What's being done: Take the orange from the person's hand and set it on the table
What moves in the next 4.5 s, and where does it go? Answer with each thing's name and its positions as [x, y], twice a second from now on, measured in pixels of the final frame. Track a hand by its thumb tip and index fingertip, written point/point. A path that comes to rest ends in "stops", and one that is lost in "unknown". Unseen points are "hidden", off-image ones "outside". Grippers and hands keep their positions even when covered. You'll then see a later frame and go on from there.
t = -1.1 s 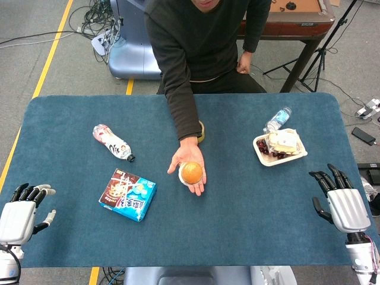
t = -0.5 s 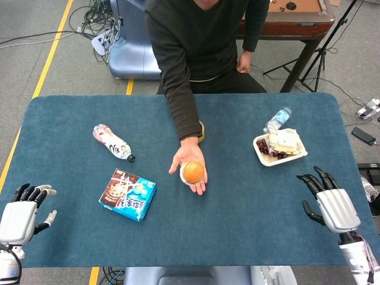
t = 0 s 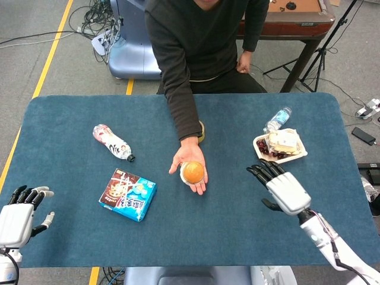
orange in a clear plastic cup: [192, 172] [192, 173] [191, 174] [192, 173] [197, 166] [224, 165] [239, 169] [243, 176] stops
left robot hand: [52, 213]/[53, 194] [49, 215]/[49, 195] [45, 216]/[45, 196] [44, 216]/[44, 197] [44, 216]/[44, 197] [47, 216]/[47, 197] [49, 216]/[49, 197] [49, 217]/[49, 197] [48, 216]/[48, 197] [52, 214]/[53, 195]
right robot hand: [262, 200]/[247, 169] [223, 193]/[203, 162] [199, 187]/[179, 160] [194, 183]/[182, 168] [197, 175]/[188, 160] [223, 173]/[215, 158] [238, 178]/[230, 162] [242, 184]/[232, 167] [248, 179]/[236, 152] [280, 185]/[273, 154]

